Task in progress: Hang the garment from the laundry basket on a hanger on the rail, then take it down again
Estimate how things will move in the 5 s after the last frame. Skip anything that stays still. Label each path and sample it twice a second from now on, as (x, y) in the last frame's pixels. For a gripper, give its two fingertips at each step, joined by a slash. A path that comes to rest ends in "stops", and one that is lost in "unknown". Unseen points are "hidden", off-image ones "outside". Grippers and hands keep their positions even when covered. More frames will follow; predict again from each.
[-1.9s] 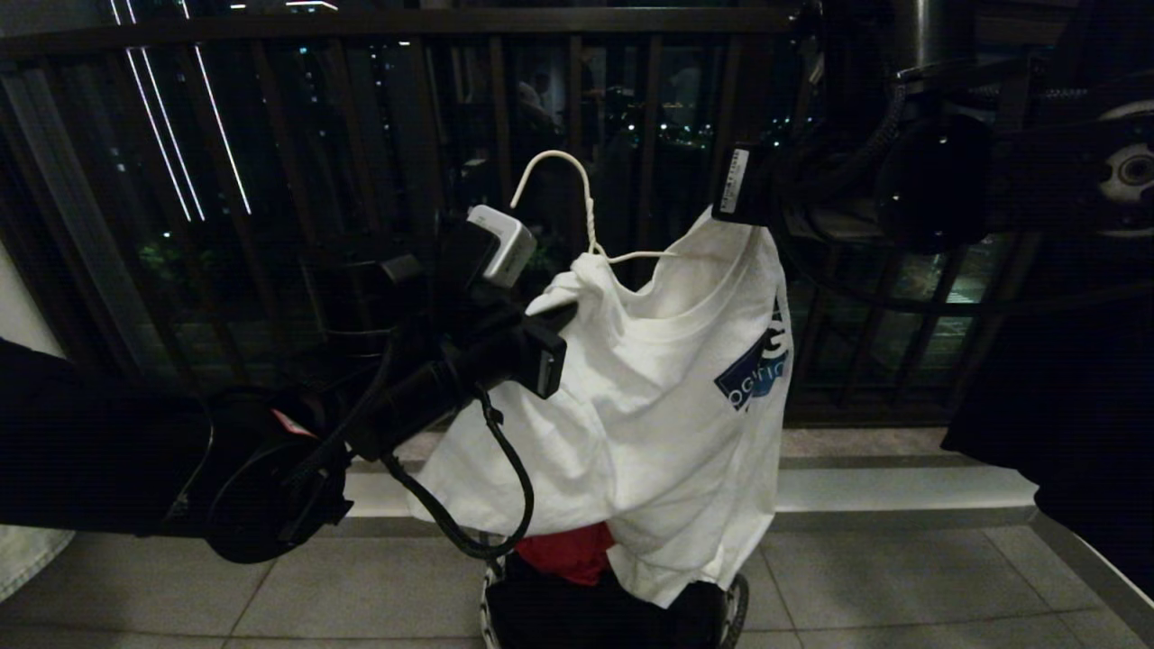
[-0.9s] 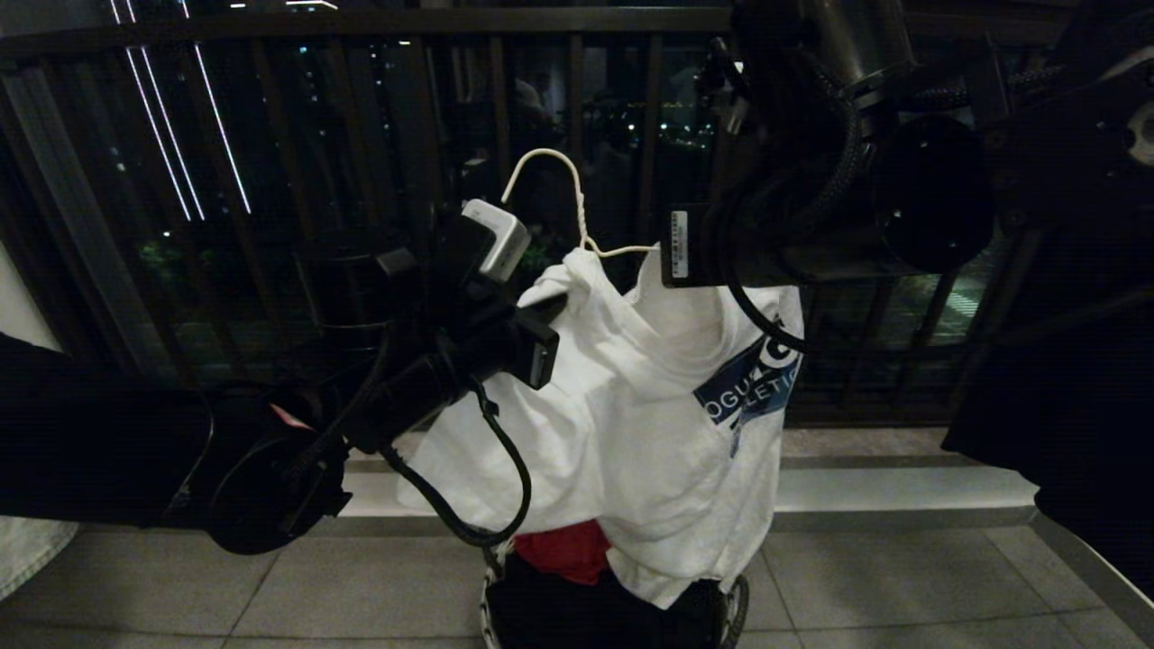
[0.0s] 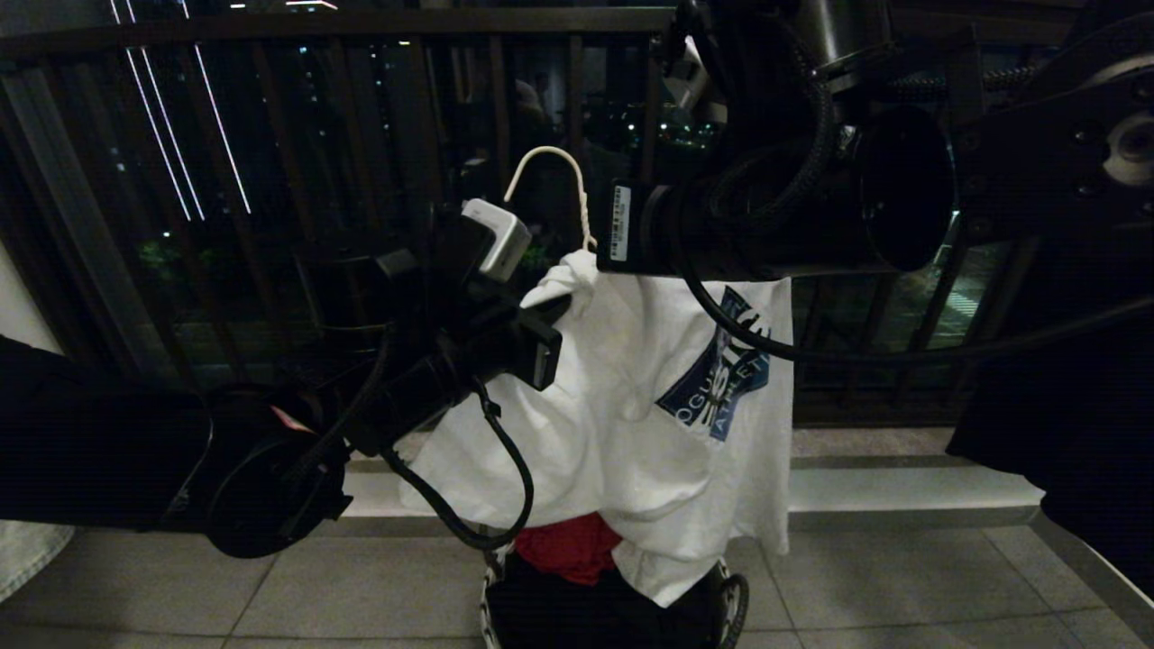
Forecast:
white printed T-shirt: (624, 418) (620, 406) (606, 399) (599, 395) stops
white wire hanger: (602, 276) (597, 257) (591, 251) (586, 248) (584, 247) (582, 245) (581, 242) (579, 240) stops
robot's left gripper: (559, 287)/(566, 291) (558, 268)/(565, 272) (557, 267)/(564, 270) (553, 263)/(561, 266) (553, 263)/(560, 266) (552, 261)/(559, 265) (548, 258)/(556, 261) stops
robot's right gripper: (609, 256)/(611, 256) (604, 259)/(606, 260) (578, 260)/(628, 264) (603, 286)/(691, 288) (735, 265)/(738, 265) (728, 267)/(730, 267) (733, 265)/(735, 265) (680, 238)/(722, 240) (673, 231)/(743, 227) (674, 233)/(752, 229) (692, 231)/(748, 228)

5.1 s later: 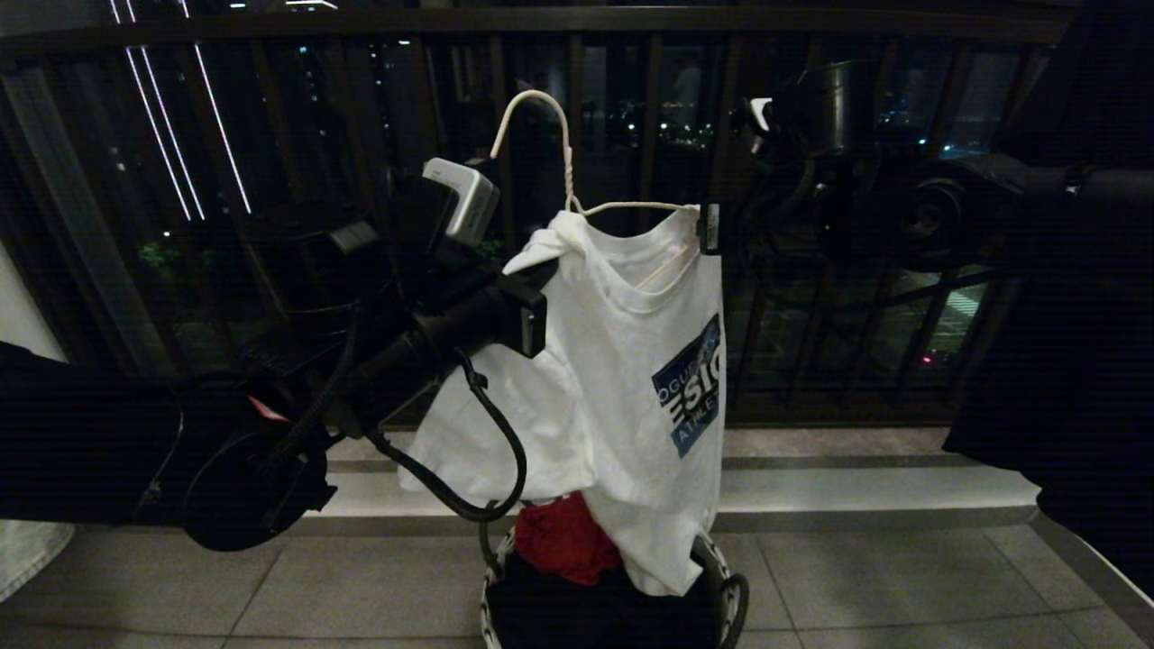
white printed T-shirt: (593, 393) (593, 393) (599, 404) (602, 410) (606, 411) (615, 404) (622, 394) (620, 384) (618, 375) (617, 357) (626, 359)
white wire hanger: (575, 233) (575, 234) (584, 251) (595, 263) (597, 261) (603, 248) (608, 232) (604, 218) (600, 209) (594, 193) (600, 199)
robot's left gripper: (545, 251)/(552, 253) (545, 252)/(552, 255) (553, 267)/(560, 271) (563, 280)/(570, 283) (560, 274)/(567, 276) (572, 252)/(579, 255) (581, 256)/(588, 258) (582, 238)/(589, 240) (575, 226)/(583, 228) (563, 210)/(570, 211) (569, 210)/(576, 211)
robot's right gripper: (698, 230)/(741, 228) (719, 229)/(721, 229) (711, 222)/(713, 222) (694, 218)/(695, 218) (637, 230)/(639, 230) (609, 217)/(611, 217) (606, 219)/(608, 219) (605, 224)/(607, 224) (593, 229)/(619, 227) (593, 236)/(670, 228) (732, 222)/(735, 222)

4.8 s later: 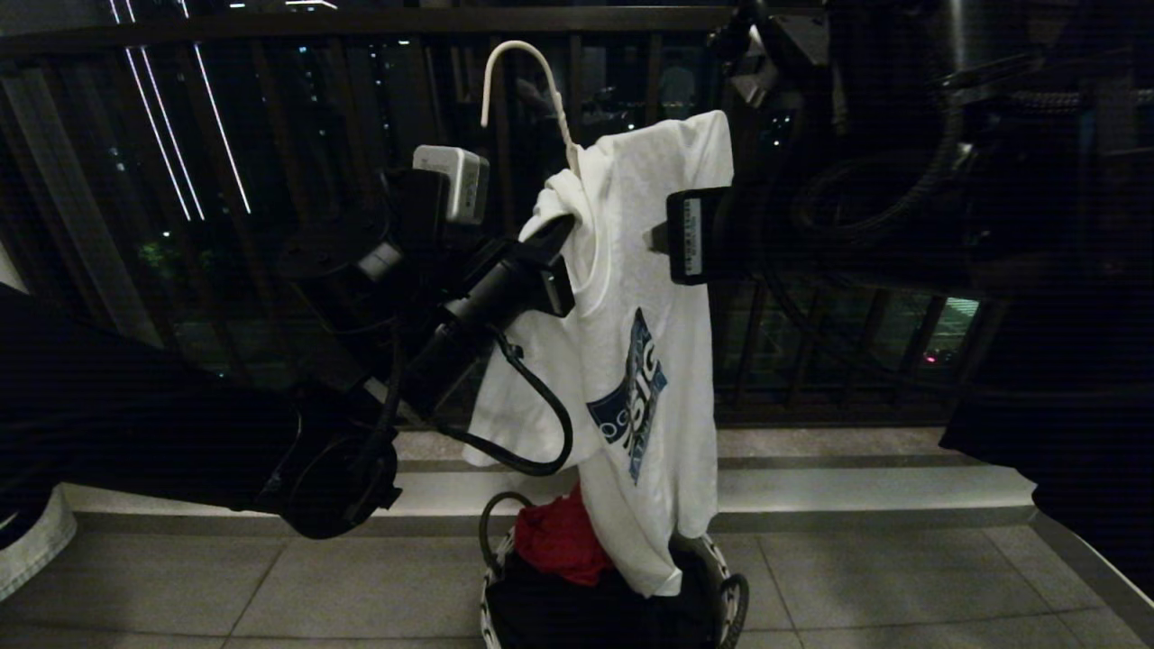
white printed T-shirt: (617, 346) (641, 380) (664, 413) (676, 470) (675, 490) (675, 501) (675, 512) (676, 524) (664, 521) (649, 515) (635, 508)
white wire hanger: (590, 184) (615, 222) (640, 260) (654, 321) (652, 339) (651, 347) (652, 355) (653, 363) (634, 354) (610, 342) (586, 330)
robot's left gripper: (560, 206)/(568, 208) (587, 230)/(594, 231) (606, 280)/(612, 284) (618, 347)/(624, 353) (618, 369)/(623, 377) (619, 389)/(623, 398) (611, 385)/(614, 394) (603, 380)/(606, 389) (597, 390)/(601, 399) (579, 373)/(583, 381) (525, 312)/(529, 319)
robot's right gripper: (655, 243)/(708, 236) (796, 177)/(798, 177) (859, 197)/(861, 196) (857, 268)/(905, 225) (812, 362)/(861, 272) (792, 398)/(836, 289) (780, 487)/(794, 352) (759, 478)/(761, 403) (749, 441)/(749, 434) (744, 438)/(744, 431) (670, 416)/(671, 410)

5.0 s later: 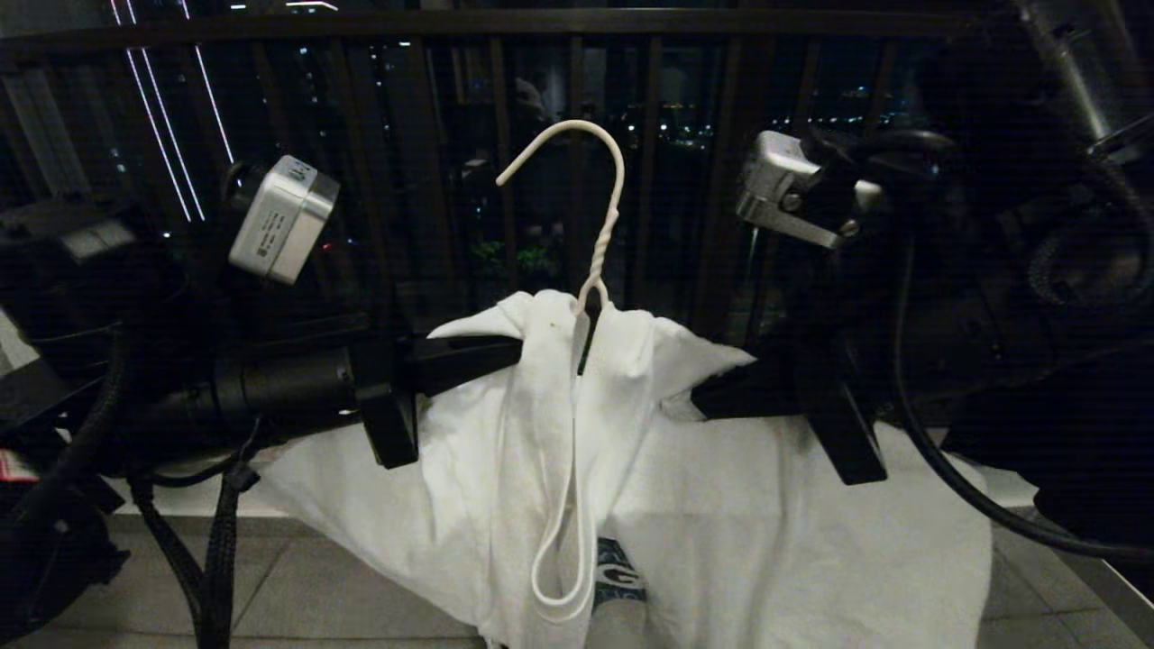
white printed T-shirt: (635, 508) (622, 507) (609, 506) (605, 501) (636, 480) (667, 460) (682, 471) (680, 504) (676, 527) (673, 534) (671, 541)
white wire hanger: (586, 330) (578, 331) (571, 332) (572, 327) (612, 297) (652, 267) (682, 272) (693, 312) (687, 351) (685, 359) (683, 368)
robot's left gripper: (525, 312)/(529, 319) (511, 299)/(515, 304) (498, 289)/(524, 328) (459, 261)/(498, 315) (425, 233)/(458, 271) (399, 241)/(401, 243) (335, 333)/(336, 335) (347, 386)/(346, 388) (355, 376)/(355, 378) stops
robot's right gripper: (670, 416)/(671, 410) (621, 409)/(622, 403) (619, 414)/(621, 409) (636, 394)/(638, 389) (663, 368)/(665, 364) (687, 341)/(689, 337) (745, 348)/(746, 344) (749, 408)/(749, 403) (745, 432)/(745, 427) (744, 447)/(744, 442) (745, 449)/(744, 444)

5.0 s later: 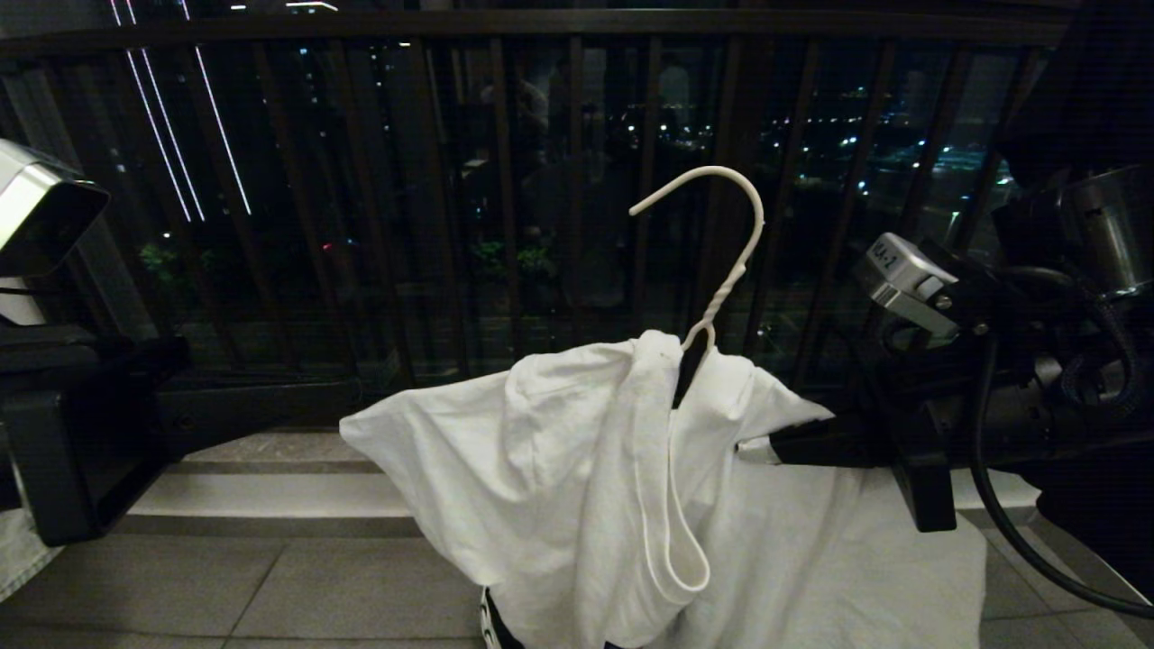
white wire hanger: (683, 368) (687, 366) (690, 364) (687, 368) (686, 368) (686, 367) (688, 367) (690, 370) (692, 375) (688, 390) (676, 390)
robot's right gripper: (745, 449)/(744, 444) (745, 449)/(744, 444) (745, 451)/(745, 446) (746, 452)/(746, 446) (747, 452)/(746, 446) (748, 451)/(747, 446) (749, 451)/(749, 445) (751, 452)/(750, 446) (754, 458)/(753, 453) (746, 469)/(746, 463) (746, 478)/(745, 472)

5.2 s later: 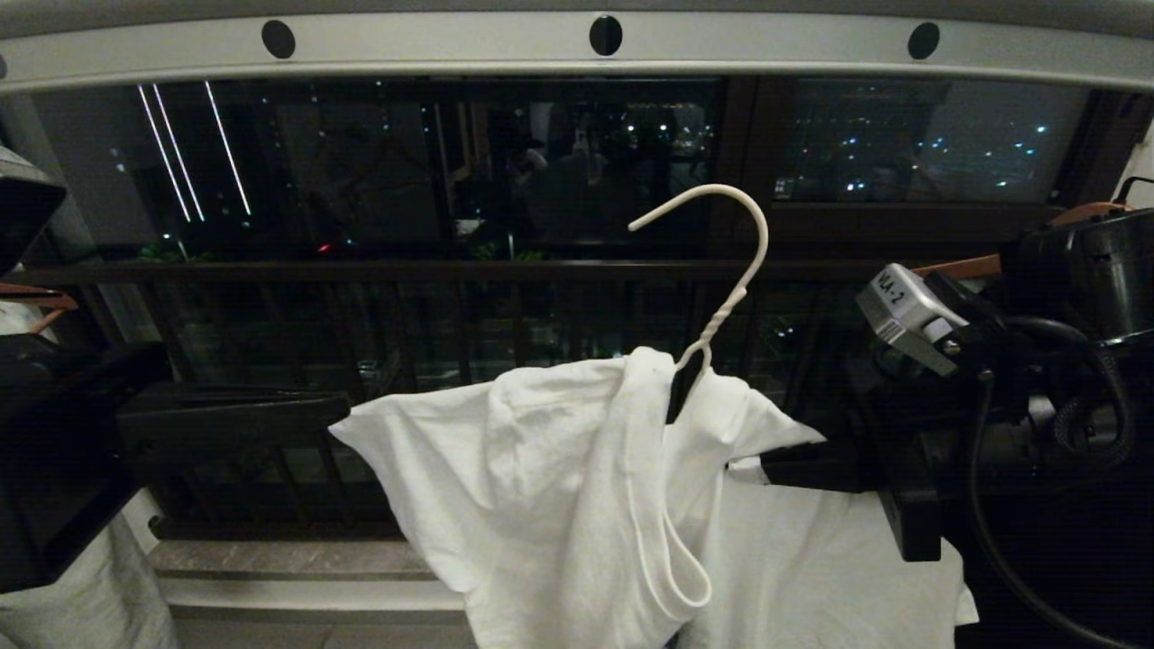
white printed T-shirt: (653, 550) (585, 498) (559, 448) (577, 415) (586, 408) (592, 410) (601, 416) (610, 432) (620, 449) (638, 454) (638, 454)
white wire hanger: (671, 386) (605, 316) (567, 245) (580, 209) (589, 205) (592, 215) (590, 224) (587, 234) (590, 243) (599, 247) (610, 251)
robot's left gripper: (341, 391)/(340, 393) (289, 382)/(287, 385) (221, 371)/(217, 376) (107, 360)/(100, 367) (80, 352)/(72, 358) (74, 352)/(66, 359) (57, 351)/(48, 358) (58, 350)/(49, 357) (57, 354)/(48, 361) (48, 360)/(39, 367) (39, 368)/(29, 376)
robot's right gripper: (733, 470)/(732, 464) (650, 423)/(652, 418) (595, 349)/(599, 346) (600, 320)/(605, 317) (611, 300)/(616, 298) (608, 311)/(613, 309) (606, 321)/(610, 319) (587, 333)/(643, 306) (625, 355)/(704, 313) (742, 362)/(828, 321) (813, 337)/(879, 309)

